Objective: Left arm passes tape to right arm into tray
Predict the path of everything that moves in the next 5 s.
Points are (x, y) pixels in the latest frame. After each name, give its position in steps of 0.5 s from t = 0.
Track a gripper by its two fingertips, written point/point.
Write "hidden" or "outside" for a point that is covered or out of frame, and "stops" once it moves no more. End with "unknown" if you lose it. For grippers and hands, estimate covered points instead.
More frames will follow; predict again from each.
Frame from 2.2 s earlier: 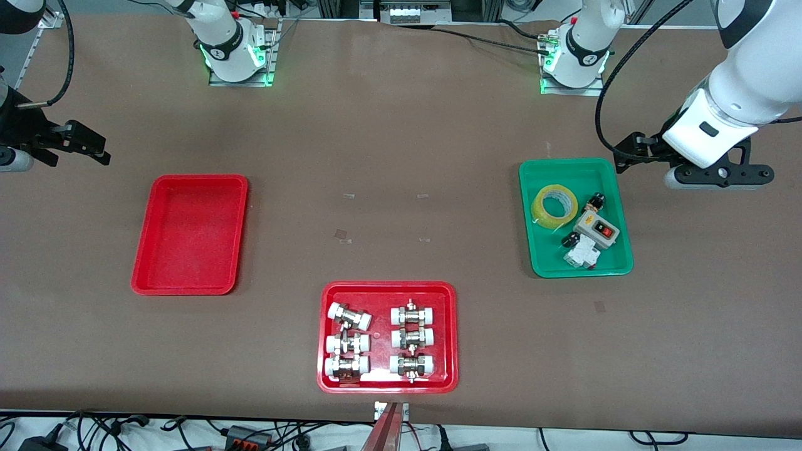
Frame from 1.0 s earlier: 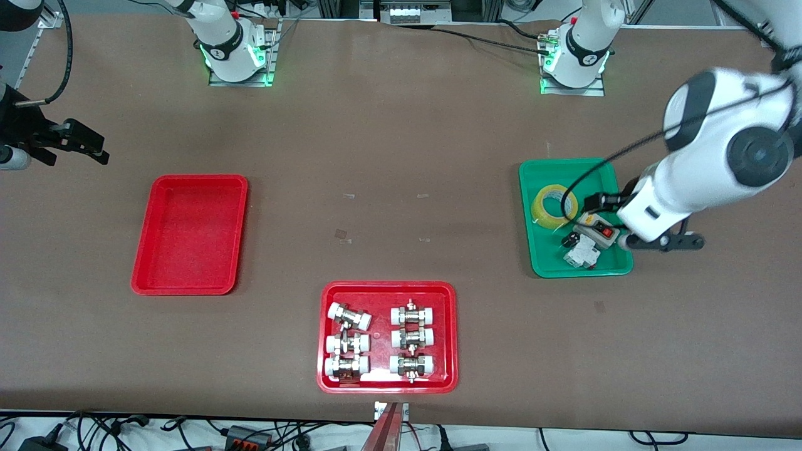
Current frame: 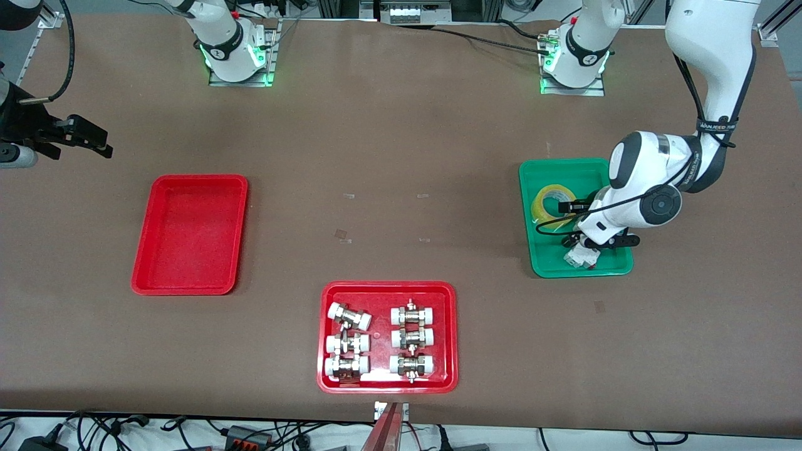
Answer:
yellow tape roll: (554, 205) (554, 205) (553, 205) (552, 205) (550, 201) (522, 185) (494, 168) (446, 167) (373, 187) (341, 196) (333, 200)
robot's left gripper: (564, 207)/(597, 205) (558, 203)/(589, 200) (559, 202)/(579, 199) (566, 202)/(573, 201) (573, 200)/(581, 199) (593, 179)/(603, 177) (547, 144)/(557, 145) (459, 167)/(468, 169) (388, 185)/(397, 186) (357, 194)/(365, 194) (342, 198)/(350, 198)
robot's right gripper: (60, 155)/(108, 154) (60, 155)/(108, 154) (61, 155)/(108, 153) (61, 154)/(109, 153) (61, 154)/(109, 153) (64, 150)/(111, 149) (89, 160)/(135, 156) (150, 183)/(189, 177) (208, 188)/(236, 178) (256, 206)/(276, 190) (281, 210)/(299, 190)

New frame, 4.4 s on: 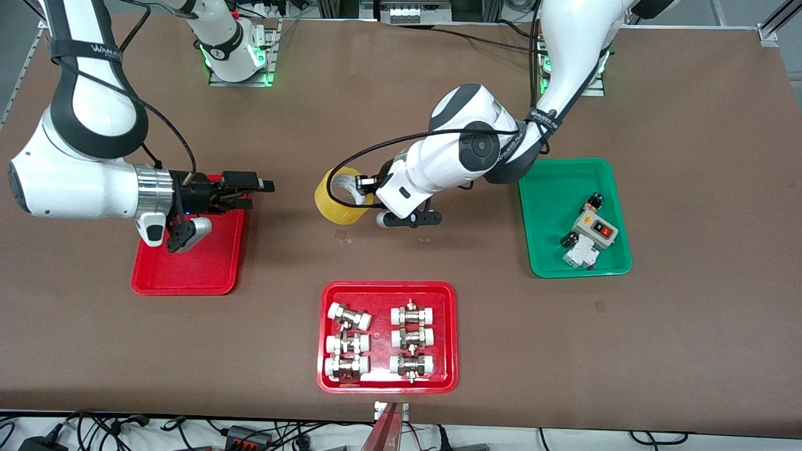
yellow tape roll: (342, 195) (334, 199) (326, 203) (320, 207) (320, 208) (320, 208) (320, 209) (320, 209) (320, 210) (299, 227) (241, 248)
robot's left gripper: (361, 192)/(369, 192) (344, 198)/(352, 198) (338, 200)/(346, 199) (336, 201)/(344, 199) (336, 201)/(343, 200) (335, 201)/(343, 200) (336, 202)/(344, 201) (334, 210)/(352, 208) (379, 223)/(414, 214) (500, 192)/(539, 184) (577, 168)/(625, 166)
robot's right gripper: (251, 203)/(272, 187) (278, 209)/(297, 190) (289, 215)/(306, 195) (292, 216)/(308, 195) (292, 218)/(308, 195) (297, 216)/(310, 198) (302, 214)/(311, 201) (302, 214)/(311, 201) (302, 215)/(311, 201) (291, 228)/(300, 216) (224, 252)/(231, 246)

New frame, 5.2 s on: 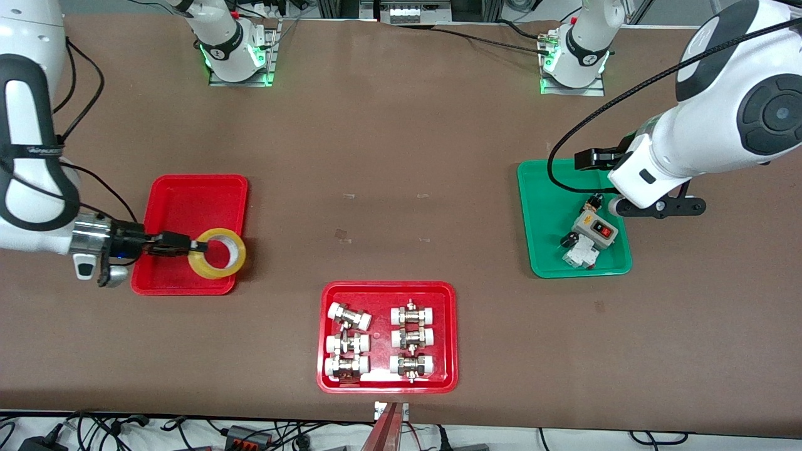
yellow tape roll: (217, 253) (192, 240) (192, 234) (189, 230) (187, 229) (188, 230) (188, 233) stops
robot's left gripper: (582, 165)/(631, 164) (572, 157)/(620, 155) (614, 179)/(662, 172) (624, 181)/(672, 175) (626, 177)/(677, 174) (632, 168)/(684, 165) (659, 172)/(712, 171) (633, 164)/(685, 162) stops
robot's right gripper: (202, 252)/(209, 248) (177, 237)/(181, 236) (175, 230)/(179, 229) (177, 229)/(181, 227) (171, 228)/(182, 224) (171, 232)/(188, 224) (161, 238)/(184, 225) (157, 241)/(182, 227) (128, 237)/(164, 228) (97, 212)/(141, 213) (53, 216)/(103, 219)

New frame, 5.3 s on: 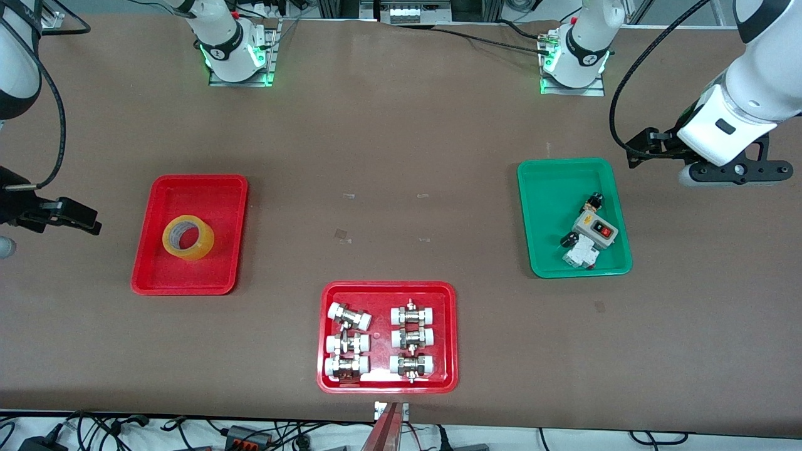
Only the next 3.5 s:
robot's right gripper: (45, 226)/(96, 229) (38, 200)/(89, 203) (59, 180)/(107, 182) (58, 178)/(106, 180) (56, 177)/(104, 179) (57, 174)/(105, 176) (60, 170)/(108, 172) (59, 165)/(107, 166)

